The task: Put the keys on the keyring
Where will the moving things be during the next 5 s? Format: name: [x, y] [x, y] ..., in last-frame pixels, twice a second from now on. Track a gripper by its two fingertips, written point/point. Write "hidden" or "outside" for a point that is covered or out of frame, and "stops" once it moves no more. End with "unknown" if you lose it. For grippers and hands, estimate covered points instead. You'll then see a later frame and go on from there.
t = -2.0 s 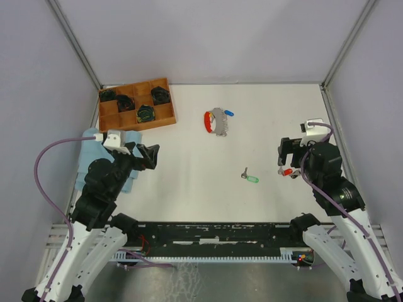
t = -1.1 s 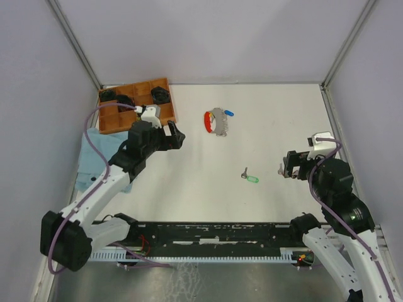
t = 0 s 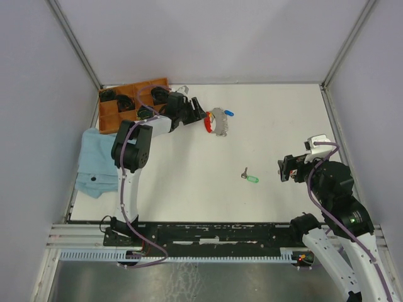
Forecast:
large metal keyring with red handle and tagged keys: [217, 121] [218, 121] [221, 123] [225, 124] [226, 125] [229, 126] [226, 128] [216, 140] [206, 156] [201, 164] [198, 170]
robot's left gripper: [198, 119]/[207, 116] [205, 118]/[212, 115] [210, 120]/[213, 119] [213, 125]/[213, 125] [211, 125]/[217, 123] [224, 125]/[234, 128] [225, 130]/[235, 135] [213, 150]/[218, 152] [195, 174]/[200, 175] [186, 168]/[198, 170] [200, 162]/[207, 163]
robot's right gripper: [279, 160]/[303, 154] [279, 160]/[303, 154] [278, 160]/[302, 154] [277, 160]/[301, 154] [271, 162]/[294, 155] [271, 162]/[294, 155] [271, 163]/[294, 156] [269, 163]/[291, 156] [259, 166]/[278, 160] [240, 172]/[256, 165] [235, 170]/[251, 163]

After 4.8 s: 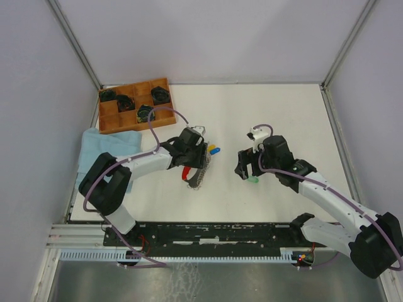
large metal keyring with red handle and tagged keys: [198, 169] [200, 172] [200, 173] stops
robot's left gripper: [196, 164]/[205, 165] [207, 164]/[210, 165] [206, 175]/[208, 176] [195, 173]/[199, 173] stops
robot's right gripper: [236, 170]/[251, 163] [235, 171]/[250, 164] [230, 173]/[241, 166] [223, 175]/[228, 171] [216, 170]/[221, 167] [212, 172]/[216, 169] [211, 173]/[213, 171] [213, 172]/[217, 169] [210, 177]/[213, 173] [213, 174]/[214, 172] [214, 172]/[215, 171]

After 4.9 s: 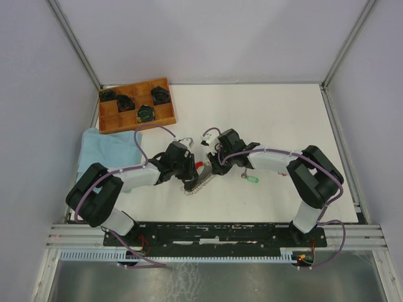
large metal keyring with red handle and tagged keys: [201, 176] [203, 174] [204, 173] [206, 175] [208, 176] [210, 178] [209, 178] [211, 173] [217, 160] [212, 164] [215, 163]
robot's left gripper: [194, 175]/[197, 175] [194, 175]/[197, 175] [195, 177]/[198, 177] [199, 187]/[202, 186] [200, 186]/[203, 186] [200, 186]/[203, 186] [200, 186]/[203, 186] [198, 174]/[201, 174] [199, 152]/[202, 153] [198, 149]/[202, 154] [205, 154]/[207, 159]
robot's right gripper: [213, 172]/[214, 171] [217, 170]/[217, 170] [218, 167]/[218, 167] [218, 167]/[218, 167] [222, 166]/[222, 166] [221, 169]/[221, 168] [220, 170]/[220, 170] [216, 163]/[216, 163] [213, 148]/[213, 148] [213, 150]/[213, 150] [210, 153]/[210, 153]

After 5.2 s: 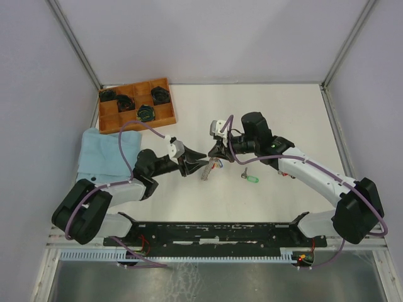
large metal keyring with red handle and tagged keys: [210, 166] [209, 175] [210, 170] [209, 167] [206, 166] [203, 165] [202, 165] [201, 166] [206, 169] [207, 161] [203, 161]
robot's left gripper: [207, 156]/[208, 161] [209, 158]/[210, 161] [210, 161]/[210, 162] [210, 162]/[210, 162] [207, 158]/[207, 158] [207, 160]/[207, 160] [207, 160]/[207, 160] [207, 160]/[207, 160] [209, 157]/[209, 157] [199, 149]/[202, 151] [191, 154]/[197, 160]
robot's right gripper: [209, 154]/[209, 154] [208, 157]/[208, 157] [207, 159]/[207, 159] [209, 160]/[209, 160] [217, 161]/[218, 155] [213, 159]/[214, 154] [209, 160]/[210, 155] [207, 157]/[207, 157] [207, 152]/[207, 152] [205, 152]/[205, 152] [204, 155]/[204, 155]

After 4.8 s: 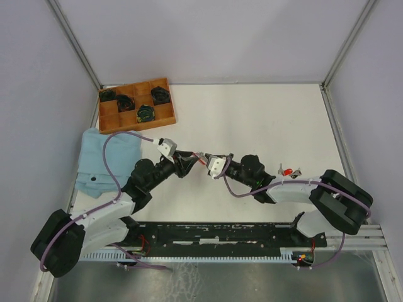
large metal keyring with red handle and tagged keys: [203, 161] [203, 160] [203, 160] [204, 161] [206, 162] [210, 163] [209, 164] [210, 167] [210, 167] [207, 168] [204, 168]
robot's left gripper: [192, 152]/[198, 157] [193, 155]/[198, 161] [198, 157]/[201, 162] [201, 157]/[202, 158] [203, 155]/[203, 155] [204, 155]/[204, 155] [204, 157]/[204, 157] [205, 159]/[205, 159] [205, 160]/[205, 160] [204, 159]/[205, 159] [196, 159]/[199, 164]

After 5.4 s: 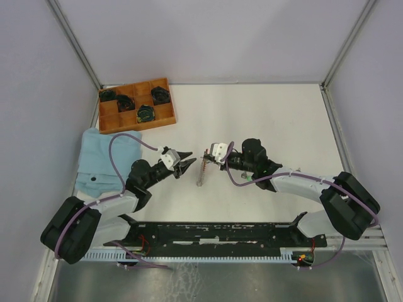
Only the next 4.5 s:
robot's left gripper: [193, 153]/[196, 158] [197, 158]/[200, 162] [201, 157]/[202, 159] [202, 159]/[202, 159] [201, 159]/[201, 159] [203, 160]/[203, 160] [204, 161]/[204, 161] [204, 161]/[204, 161] [200, 162]/[202, 165] [200, 157]/[201, 161]

